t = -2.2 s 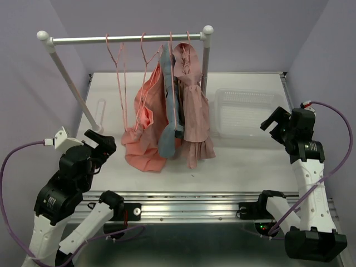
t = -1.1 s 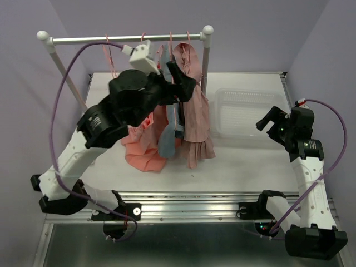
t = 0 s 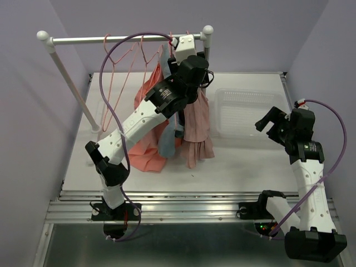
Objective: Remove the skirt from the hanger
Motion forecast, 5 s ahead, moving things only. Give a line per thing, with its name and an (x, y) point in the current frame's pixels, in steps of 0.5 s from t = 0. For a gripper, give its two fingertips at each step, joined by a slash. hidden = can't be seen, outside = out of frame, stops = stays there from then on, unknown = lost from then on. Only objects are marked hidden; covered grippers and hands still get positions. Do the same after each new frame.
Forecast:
dusty pink ruffled skirt: (195, 108) (195, 108) (195, 107) (194, 105) (186, 113) (175, 133) (168, 164) (163, 188) (165, 187) (168, 182) (174, 176)
pink wire hanger: (189, 78) (189, 77) (191, 76) (193, 75) (181, 83) (172, 107) (169, 137) (167, 159) (168, 157) (168, 154) (170, 151)
robot's left gripper: (184, 72)/(201, 69) (185, 65)/(194, 63) (188, 59)/(188, 59) (192, 57)/(192, 57) (175, 66)/(175, 66) (173, 93)/(173, 93) (176, 135)/(176, 135) (173, 155)/(173, 155) (176, 153)/(176, 153) (173, 151)/(174, 151) (169, 150)/(169, 150)
robot's right gripper: (255, 123)/(272, 133) (255, 123)/(272, 133) (254, 123)/(270, 132) (253, 123)/(269, 132) (251, 123)/(267, 132) (247, 124)/(262, 131) (239, 125)/(252, 129) (232, 137)/(239, 131) (214, 155)/(214, 143) (210, 147)/(210, 147) (221, 128)/(221, 128)

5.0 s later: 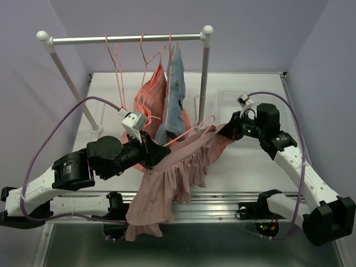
dusty pink ruffled skirt: (173, 176) (181, 178) (188, 181) (217, 153) (258, 79) (249, 87) (240, 99) (239, 107) stops
pink wire hanger: (170, 151) (179, 141) (188, 126) (179, 130) (176, 152) (176, 152) (177, 151) (180, 141) (180, 131) (182, 110) (186, 88)
robot's left gripper: (169, 150)/(170, 150) (169, 147)/(169, 147) (189, 118)/(189, 118) (165, 124)/(165, 124) (174, 144)/(174, 144) (175, 145)/(176, 145) (177, 142)/(177, 142) (181, 129)/(181, 129) (180, 119)/(180, 119) (182, 98)/(183, 98) (185, 72)/(186, 72)
robot's right gripper: (219, 130)/(219, 130) (220, 133)/(220, 133) (220, 147)/(220, 147) (238, 108)/(238, 108) (291, 18)/(291, 18) (282, 9)/(282, 9) (261, 76)/(261, 76) (246, 108)/(266, 112) (253, 99)/(273, 105) (256, 101)/(276, 107) (257, 105)/(278, 110)

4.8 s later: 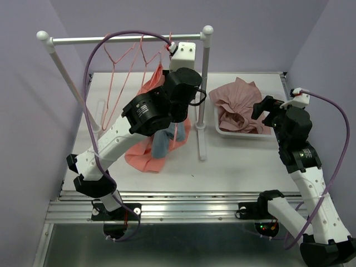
pink wire hanger: (182, 95) (190, 79) (181, 65) (188, 65) (190, 69) (191, 76) (188, 80) (188, 80) (188, 80) (192, 80) (193, 80)
robot's left gripper: (182, 79)/(183, 79) (191, 65)/(192, 65) (185, 49)/(186, 49) (191, 51)/(192, 51) (193, 57)/(193, 57) (189, 60)/(197, 61) (183, 68)/(208, 71) (176, 82)/(202, 87) (153, 76)/(178, 75) (161, 74)/(178, 74) (169, 71)/(174, 72)
robot's right gripper: (256, 103)/(277, 108) (256, 105)/(277, 110) (255, 108)/(276, 113) (257, 108)/(278, 114) (258, 109)/(278, 115) (258, 111)/(279, 117) (257, 112)/(278, 118) (256, 115)/(276, 121) (254, 117)/(275, 122) stops

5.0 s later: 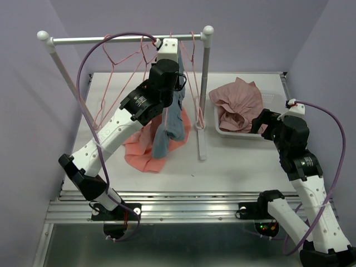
blue denim skirt: (172, 105) (177, 102) (169, 99) (165, 99) (163, 112) (165, 135) (176, 151) (178, 149) (179, 150) (183, 153) (192, 154)
pink wire hanger: (170, 80) (174, 77) (169, 73) (162, 73) (157, 89) (158, 117) (171, 133) (173, 131) (174, 132) (173, 138) (166, 153)
robot's left gripper: (169, 71)/(174, 72) (174, 67)/(174, 67) (167, 62)/(167, 62) (159, 56)/(159, 56) (161, 72)/(161, 72) (160, 103)/(160, 103) (171, 118)/(171, 118) (172, 115)/(172, 115) (174, 116)/(174, 116) (172, 124)/(172, 124) (163, 142)/(163, 142)
robot's right gripper: (254, 119)/(275, 124) (255, 119)/(276, 124) (253, 121)/(273, 126) (251, 122)/(272, 126) (248, 122)/(268, 124) (231, 133)/(246, 130) (214, 154)/(223, 149) (186, 181)/(192, 164) (182, 178)/(186, 163) (189, 167)/(189, 167) (209, 138)/(209, 138)

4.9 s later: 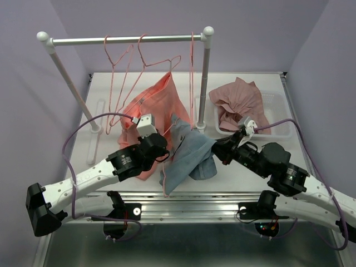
blue denim skirt: (189, 155) (214, 150) (251, 126) (245, 98) (251, 99) (248, 108) (246, 112) (243, 112) stops
pink wire hanger: (166, 152) (165, 156) (166, 157) (164, 158) (164, 156) (165, 152) (168, 150) (160, 153) (165, 130) (174, 102) (175, 81)
robot's left gripper: (164, 141)/(164, 141) (161, 145)/(161, 145) (161, 147)/(161, 147) (162, 146)/(162, 146) (163, 143)/(163, 143) (165, 139)/(165, 139) (170, 139)/(170, 139) (160, 143)/(160, 143) (162, 119)/(162, 119) (170, 92)/(170, 92) (171, 72)/(171, 72)
robot's right gripper: (205, 141)/(206, 141) (239, 117)/(239, 117) (270, 80)/(271, 80) (277, 48)/(277, 48) (275, 45)/(275, 45) (266, 104)/(266, 104) (260, 126)/(260, 126) (255, 123)/(271, 133) (260, 111)/(278, 121) stops

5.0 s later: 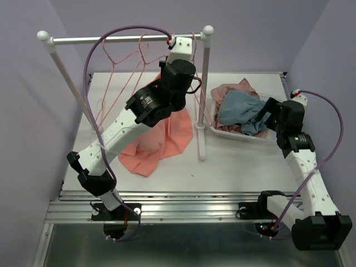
pink wire hanger: (196, 79) (191, 80) (189, 78) (189, 80) (187, 79) (189, 80) (188, 79) (188, 79) (189, 79) (189, 80) (193, 80)
pink wire hanger: (175, 81) (167, 71) (171, 72) (170, 80) (170, 80) (169, 79) (169, 78) (171, 78) (168, 79) (169, 80) (172, 80)
pink wire hanger: (145, 81) (145, 81) (145, 81) (145, 81) (145, 81) (145, 81) (145, 81) (144, 81) (139, 79) (139, 86) (139, 109)
robot's left gripper: (171, 72)/(171, 72) (165, 56)/(165, 56) (170, 57)/(170, 57) (163, 64)/(179, 65) (156, 71)/(181, 75) (128, 72)/(154, 71) (130, 70)/(151, 71) (145, 71)/(145, 71) (141, 67)/(141, 67) (140, 71)/(140, 71) (141, 95)/(141, 95)

